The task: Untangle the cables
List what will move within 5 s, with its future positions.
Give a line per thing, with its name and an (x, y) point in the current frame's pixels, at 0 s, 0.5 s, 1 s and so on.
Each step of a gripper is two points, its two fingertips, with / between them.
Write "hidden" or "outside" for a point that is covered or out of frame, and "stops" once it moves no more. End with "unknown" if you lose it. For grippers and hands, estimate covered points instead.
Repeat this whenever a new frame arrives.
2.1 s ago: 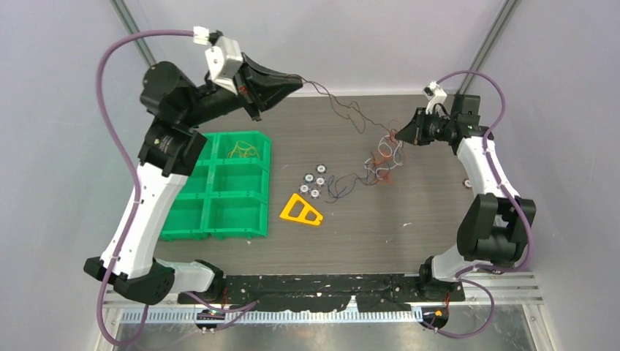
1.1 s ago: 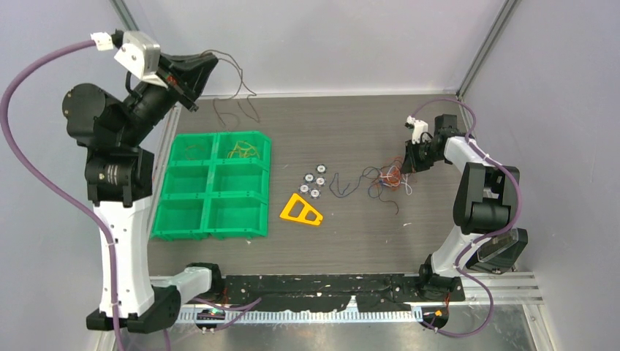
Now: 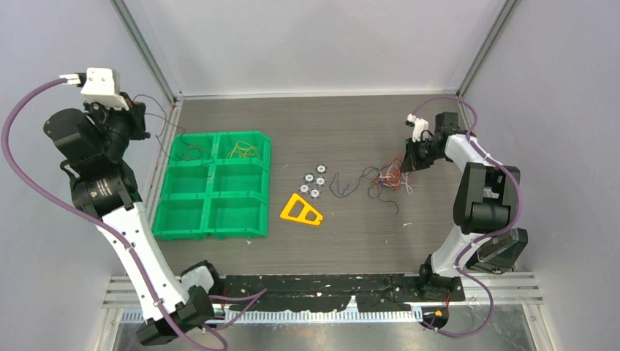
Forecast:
black cable: (172, 134) (175, 158) (187, 177) stops
brown cable: (381, 188) (381, 188) (381, 188) (381, 188) (375, 189) (367, 192) (364, 197) (357, 190) (303, 130) (276, 106) (206, 95)
blue cable: (356, 182) (356, 182) (356, 182) (356, 182) (353, 185) (348, 188) (343, 190) (342, 193) (338, 203) (335, 210) (335, 210)
white cable: (395, 179) (395, 178) (395, 180) (394, 181) (385, 176) (370, 170) (365, 175) (362, 180) (346, 193) (335, 198) (335, 198)
red cable: (391, 175) (391, 174) (391, 175) (391, 177) (381, 171) (368, 166) (363, 171) (361, 176) (349, 187) (340, 194) (339, 196)
red cable: (390, 177) (390, 176) (390, 178) (390, 179) (381, 177) (367, 176) (361, 181) (359, 185) (348, 194) (340, 200) (340, 201)
orange cable: (393, 174) (393, 173) (393, 174) (393, 176) (384, 172) (372, 170) (366, 177) (364, 181) (355, 191) (346, 196) (346, 197)
robot's left gripper: (141, 102)/(142, 102) (150, 127)/(151, 127) (178, 171)/(179, 171) (181, 187)/(191, 187) (213, 130)/(236, 150) (326, 145)/(331, 169) (354, 147)/(355, 168) (354, 157)/(354, 158) (309, 74)/(310, 75) (258, 43)/(259, 44) (156, 34)/(157, 35)
robot's right gripper: (402, 170)/(402, 170) (401, 169)/(402, 169) (401, 172)/(401, 172) (399, 175)/(400, 175) (385, 162)/(386, 162) (373, 154)/(374, 153) (369, 159)/(369, 158) (368, 163)/(370, 162) (374, 178)/(377, 176) (350, 165)/(361, 153) (333, 171)/(343, 160)

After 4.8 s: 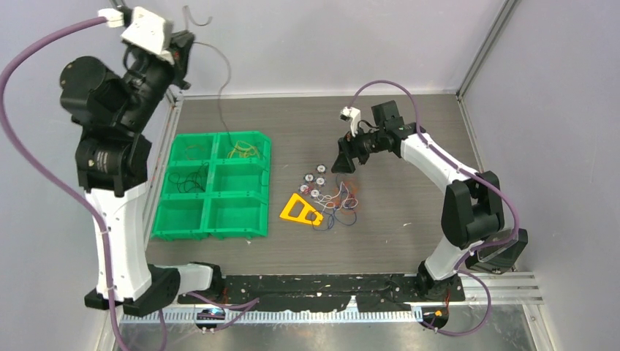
brown cable: (221, 82) (174, 124) (159, 138) (169, 127) (169, 121) (158, 117) (151, 117) (123, 86) (127, 139) (131, 141) (131, 119)
robot's left gripper: (191, 32)/(192, 32) (122, 66)/(123, 66) (143, 103)/(144, 103) (125, 60)/(126, 60) (134, 77)/(135, 77) (104, 58)/(105, 58) (85, 59)/(87, 59) (51, 25)/(53, 25) (71, 51)/(72, 51) (77, 58)/(78, 58) (53, 31)/(55, 31)

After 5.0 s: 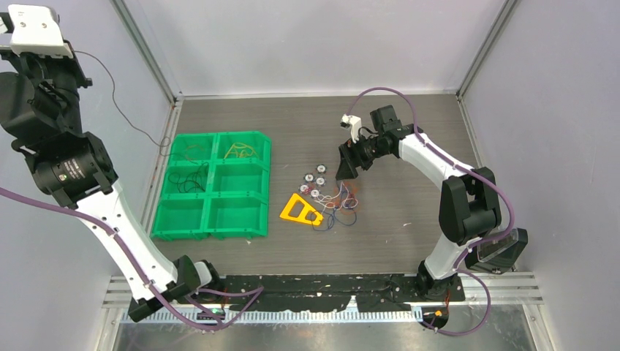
brown cable: (131, 116) (145, 142) (160, 160) (174, 173) (188, 187) stops
robot's left gripper: (54, 31)/(55, 31) (93, 68)/(94, 68) (142, 120)/(143, 120) (166, 158)/(167, 158) (186, 182)/(187, 182) (165, 161)/(186, 162) (177, 203)/(197, 202) (180, 204)/(191, 201) (173, 181)/(190, 176) (174, 191)/(183, 206) (187, 198)/(189, 209)
robot's right gripper: (337, 178)/(347, 167) (337, 178)/(347, 167) (337, 179)/(347, 168) (337, 182)/(348, 171) (339, 182)/(350, 172) (342, 183)/(353, 172) (343, 184)/(353, 174) stops

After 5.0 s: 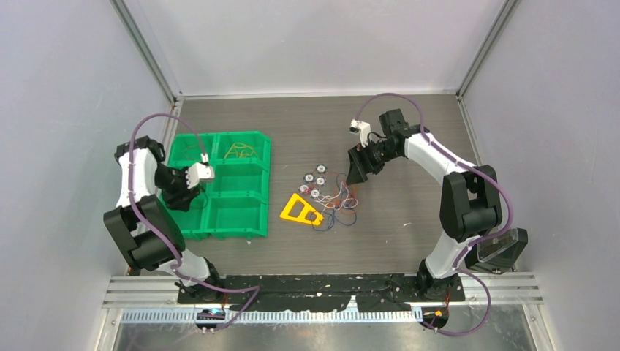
red cable: (339, 196) (339, 196) (339, 196) (339, 196) (339, 196) (336, 189) (322, 144) (272, 109) (233, 145) (225, 181) (234, 185)
robot's left gripper: (188, 199)/(189, 210) (181, 184)/(181, 185) (190, 177)/(193, 185) (212, 126)/(226, 155) (315, 153)/(321, 174) (332, 170)/(332, 174) (324, 133)/(324, 134) (253, 59)/(254, 59) (228, 147)/(228, 147) (233, 166)/(233, 166) (235, 172)/(242, 184)
robot's right gripper: (347, 183)/(358, 174) (346, 181)/(357, 172) (347, 181)/(358, 172) (348, 185)/(360, 175) (347, 195)/(350, 193) (348, 195)/(350, 194) (349, 192)/(352, 191) (356, 194)/(359, 192) stops

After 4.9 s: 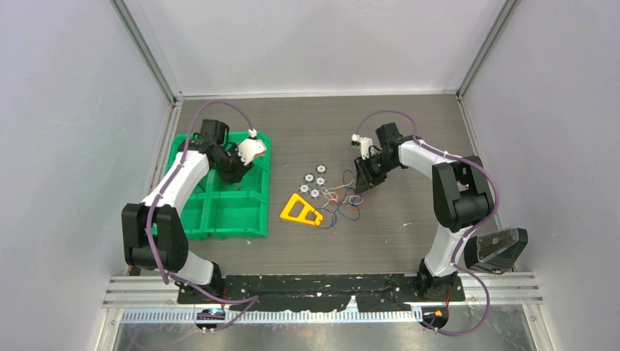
blue cable: (341, 205) (340, 205) (337, 199) (336, 190) (344, 166) (348, 155) stops
white cable: (341, 194) (339, 193) (335, 186) (334, 175) (342, 148) (344, 136) (347, 151) (345, 156) stops
red cable: (338, 199) (337, 197) (336, 187) (335, 177) (332, 165) (328, 157) (346, 177) (339, 183) stops
orange cable: (348, 196) (346, 194) (343, 182) (343, 167) (354, 135) (357, 123) (358, 139) (355, 144) (357, 144) (355, 144) (357, 149)
robot's left gripper: (237, 174)/(241, 180) (259, 148)/(270, 170) (321, 151)/(328, 175) (350, 153)/(352, 164) (327, 175)/(329, 179) (317, 182)/(317, 183) (322, 131)/(329, 149) (340, 136)/(348, 151) (337, 151)/(344, 163) (340, 146)/(346, 157) (356, 146)/(357, 147)
robot's right gripper: (356, 192)/(360, 190) (354, 188)/(355, 187) (348, 164)/(348, 164) (344, 149)/(344, 149) (357, 112)/(357, 111) (375, 90)/(375, 89) (358, 113)/(358, 113) (358, 111)/(359, 111) (360, 111)/(360, 111) (358, 112)/(359, 111) (355, 115)/(355, 114)

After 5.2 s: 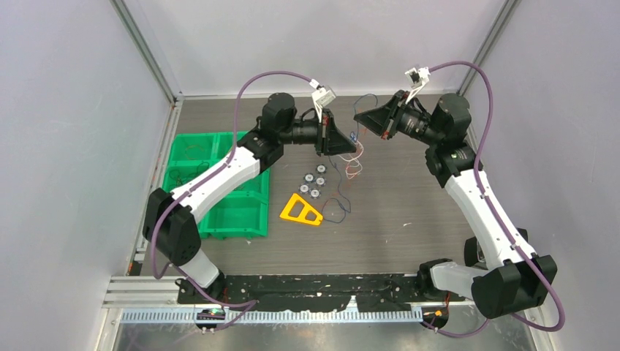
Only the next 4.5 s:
blue cable: (345, 159) (336, 162) (332, 159) (332, 160) (332, 161) (308, 142) (274, 116) (236, 111) (216, 129) (215, 133)
white cable: (352, 159) (337, 150) (331, 149) (331, 152) (332, 154) (341, 159) (353, 167) (359, 170) stops
red cable: (341, 186) (335, 192) (330, 192) stops
orange cable: (357, 151) (360, 179) (361, 201) (361, 202) (361, 202) (358, 203) (353, 204) stops
robot's left gripper: (356, 147)/(356, 147) (334, 122)/(334, 122) (336, 125)/(336, 126) (337, 126)/(337, 126) (338, 128)/(338, 128) (326, 119)/(326, 119) (281, 85)/(281, 85) (218, 45)/(218, 46) (209, 90)/(210, 91) (195, 82)/(196, 82)
robot's right gripper: (356, 116)/(357, 116) (365, 139)/(371, 135) (358, 146)/(366, 134) (346, 160)/(351, 147) (336, 149)/(341, 136) (349, 144)/(349, 143) (378, 162)/(379, 161) (378, 174)/(378, 173) stops

